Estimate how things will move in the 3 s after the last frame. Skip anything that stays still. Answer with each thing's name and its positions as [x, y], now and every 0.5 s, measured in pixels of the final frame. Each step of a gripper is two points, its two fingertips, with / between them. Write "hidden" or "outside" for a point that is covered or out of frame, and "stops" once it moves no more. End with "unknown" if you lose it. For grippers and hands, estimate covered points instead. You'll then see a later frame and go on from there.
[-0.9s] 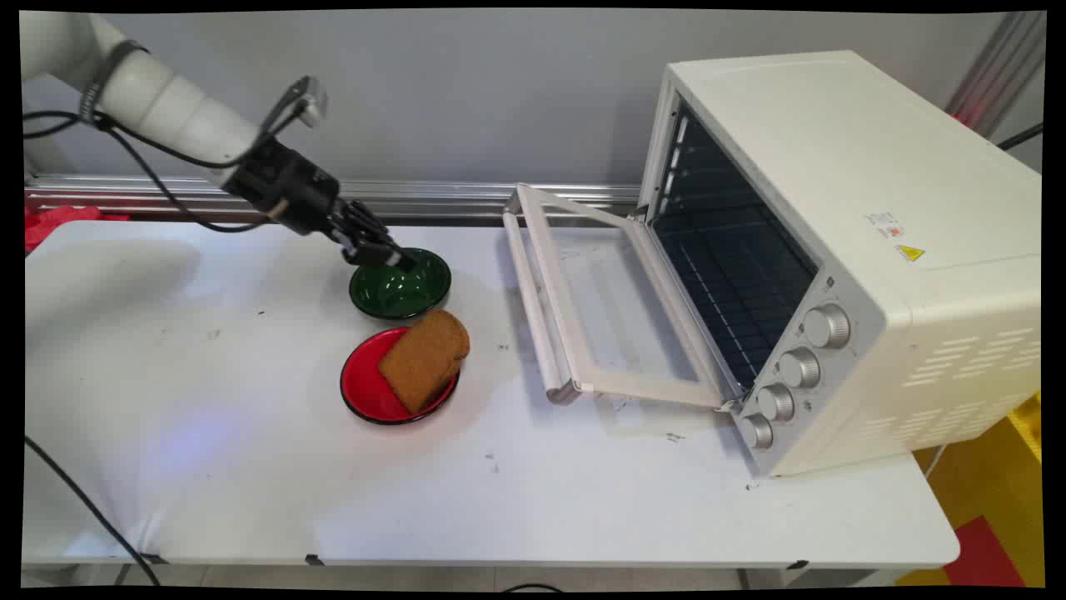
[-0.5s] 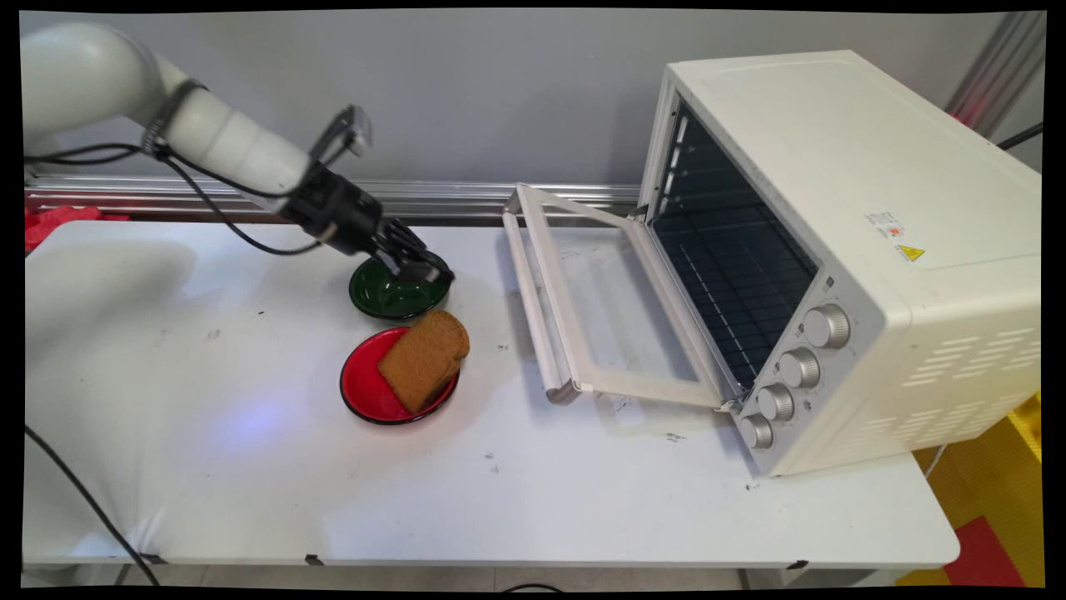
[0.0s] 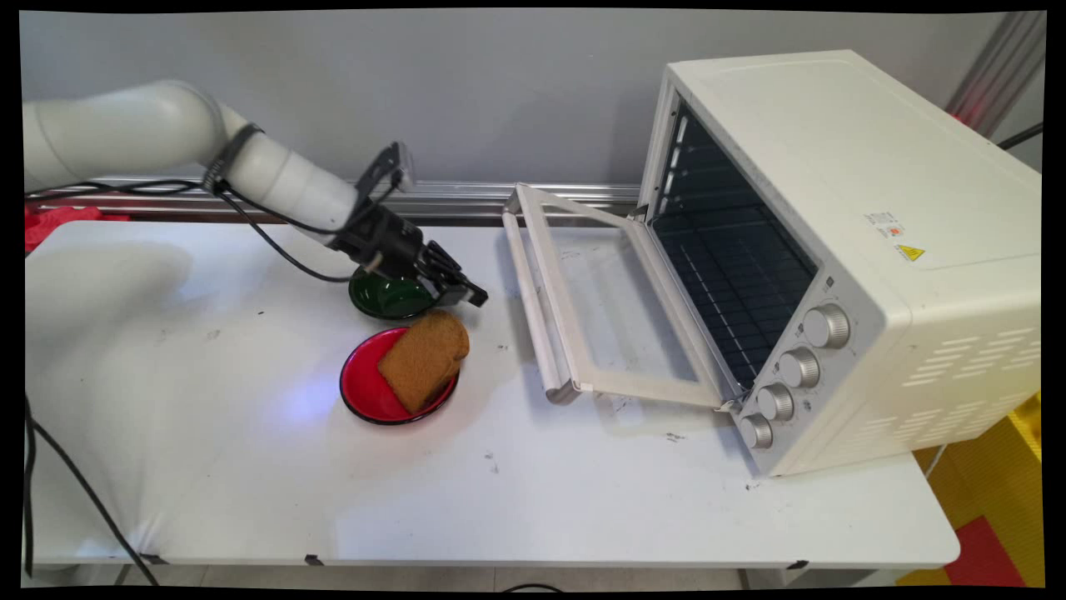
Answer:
white oven door with glass window: [611, 297] [611, 297] [614, 293] [617, 289] [626, 280] [641, 268] [657, 256]
black robot gripper: [480, 303]/[486, 295] [503, 317]/[510, 309] [522, 309]/[528, 300] [540, 298]/[545, 290] [557, 282]/[562, 273] [573, 259]/[578, 251] [590, 237]/[595, 229]

